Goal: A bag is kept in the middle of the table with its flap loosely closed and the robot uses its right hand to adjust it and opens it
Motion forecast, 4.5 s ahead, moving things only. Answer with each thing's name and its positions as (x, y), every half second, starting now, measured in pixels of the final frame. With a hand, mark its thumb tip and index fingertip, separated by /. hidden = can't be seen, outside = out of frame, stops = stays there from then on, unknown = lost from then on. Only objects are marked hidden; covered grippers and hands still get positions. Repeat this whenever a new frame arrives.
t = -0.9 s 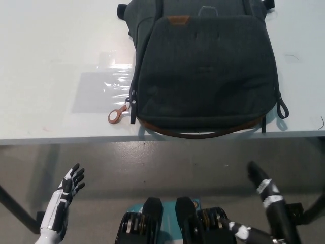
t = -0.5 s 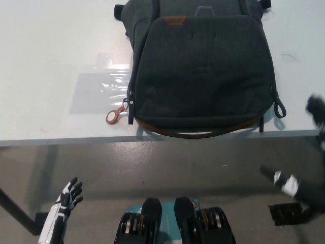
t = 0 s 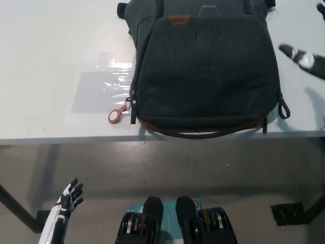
dark gray backpack: (203, 64) (203, 64) (203, 64) (203, 64) (203, 64) (204, 64) (205, 76) (203, 93) stops
left robot hand: (68, 195)/(77, 179) (68, 196)/(78, 180) (69, 193)/(79, 177) (69, 190)/(79, 174) (69, 185)/(79, 168) (69, 181)/(79, 165) (68, 177)/(78, 161) (68, 168)/(78, 151) (68, 166)/(77, 149) (68, 166)/(78, 148)
right robot hand: (280, 47)/(318, 6) (265, 8)/(269, 0) (245, 14)/(245, 3) (241, 16)/(239, 7) (247, 19)/(237, 10) (261, 37)/(247, 27) (268, 81)/(262, 50) (256, 144)/(250, 86) (269, 173)/(267, 124) (265, 203)/(274, 168)

